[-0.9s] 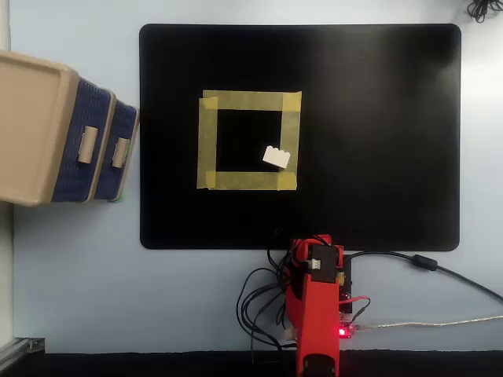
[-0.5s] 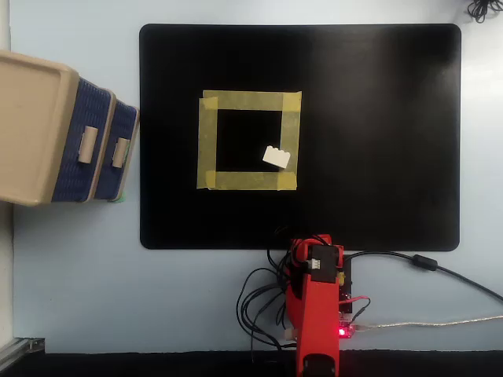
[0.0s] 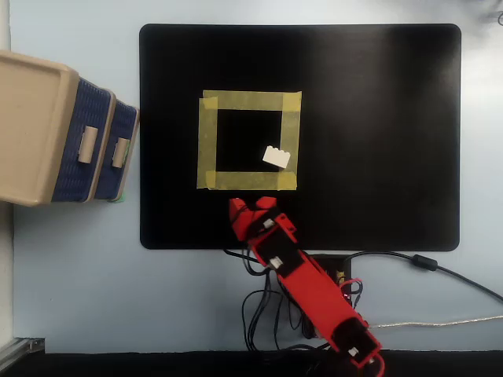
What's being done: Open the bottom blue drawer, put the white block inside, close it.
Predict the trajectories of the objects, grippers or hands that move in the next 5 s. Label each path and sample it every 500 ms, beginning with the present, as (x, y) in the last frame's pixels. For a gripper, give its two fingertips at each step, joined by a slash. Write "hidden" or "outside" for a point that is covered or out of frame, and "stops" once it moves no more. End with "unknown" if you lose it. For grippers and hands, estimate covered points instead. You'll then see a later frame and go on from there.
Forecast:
white block: (277, 157) (277, 157) (277, 157) (277, 157) (277, 157) (277, 157) (277, 157) hidden hidden hidden (268, 127)
blue drawer with beige handle: (88, 145) (88, 145) (88, 145) (88, 145) (99, 148) (117, 152) (135, 157) stops
red robot gripper: (233, 200)/(261, 200) (142, 168)/(161, 165) (124, 153)/(140, 151) (115, 143)/(126, 142) (147, 147)/(158, 142) (201, 157)/(218, 145) (256, 168)/(278, 149) (267, 167)/(289, 150) (268, 163)/(288, 152) (270, 161)/(285, 154) (261, 143)/(278, 135)

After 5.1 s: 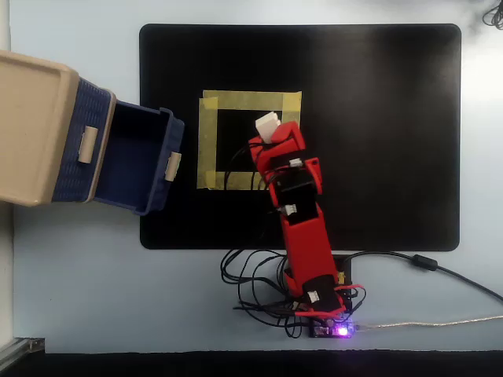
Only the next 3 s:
white block: (268, 127) (145, 147) (145, 157) (145, 157) hidden hidden hidden
blue drawer with beige handle: (138, 158) (138, 158) (138, 158) (138, 158) (102, 149) (89, 146) (88, 145)
red robot gripper: (259, 139)/(277, 130) (128, 148)/(152, 153) (117, 145)/(154, 150) (167, 171)/(176, 163) (123, 152)/(131, 151) (179, 137)/(186, 136) (287, 217)/(293, 217)

